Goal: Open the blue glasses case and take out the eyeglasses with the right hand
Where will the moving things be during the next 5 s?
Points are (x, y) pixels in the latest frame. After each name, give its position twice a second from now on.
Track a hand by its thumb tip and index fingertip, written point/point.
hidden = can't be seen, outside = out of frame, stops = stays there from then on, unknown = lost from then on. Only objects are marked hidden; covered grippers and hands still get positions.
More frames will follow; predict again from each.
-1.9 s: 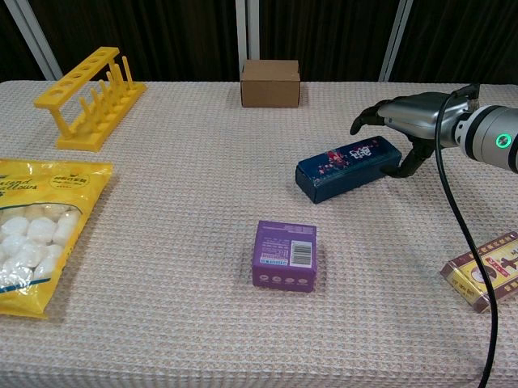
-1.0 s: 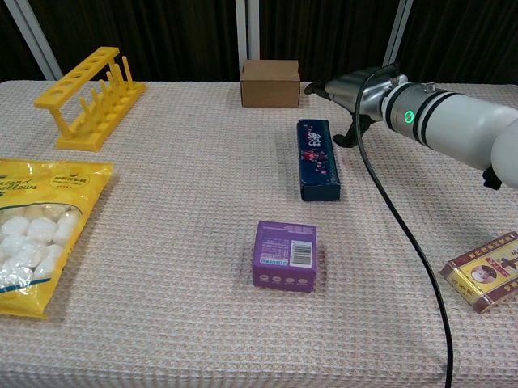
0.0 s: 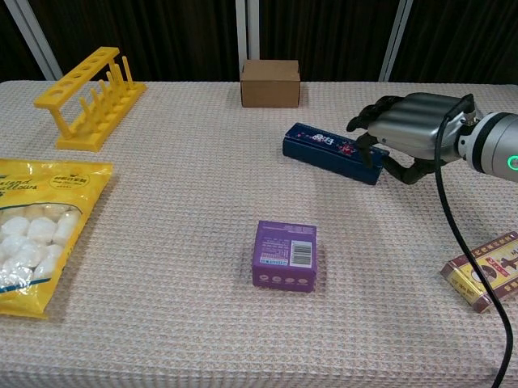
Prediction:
blue glasses case: (334, 154) (338, 151) (338, 151) (338, 151) (338, 155) (342, 157) (342, 158) (340, 160) (335, 170) (345, 173) (381, 172)
five-fingered robot hand: (383, 160)/(369, 166) (379, 118)/(354, 106) (362, 162)/(333, 129) (359, 158)/(333, 133) (355, 150)/(333, 140) (358, 132)/(338, 129) (376, 131)/(348, 133) (405, 162)/(378, 166) (340, 166)/(313, 171) (314, 158)/(292, 166) (360, 142)/(347, 149)

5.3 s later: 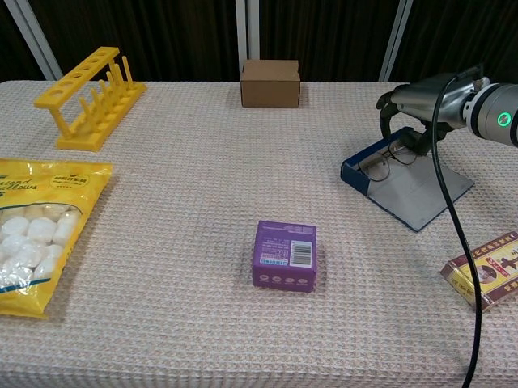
blue glasses case: (405, 176) (405, 176) (405, 176) (401, 176) (379, 172) (329, 157) (318, 147) (316, 154) stops
wire-frame eyeglasses: (388, 160) (388, 160) (388, 160) (385, 159) (366, 151) (320, 133) (315, 132) (333, 170) (341, 180) (341, 180) (338, 178)
five-fingered robot hand: (401, 140)/(387, 140) (390, 151)/(373, 137) (387, 148)/(375, 142) (383, 147)/(375, 144) (366, 139)/(358, 136) (322, 120)/(316, 115) (314, 111)/(306, 103) (307, 120)/(292, 87) (320, 145)/(301, 105) (344, 177)/(333, 166) (339, 174)/(335, 168)

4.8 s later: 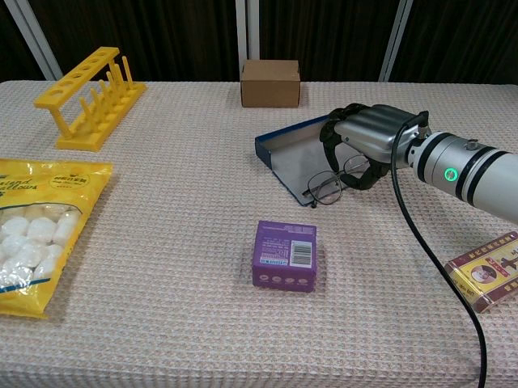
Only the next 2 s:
wire-frame eyeglasses: (341, 180) (333, 174) (280, 180) (227, 197) (225, 204)
five-fingered robot hand: (342, 177)/(336, 171) (335, 170)/(333, 165) (282, 175)/(280, 170) (248, 176)/(231, 149) (274, 158)/(235, 99)

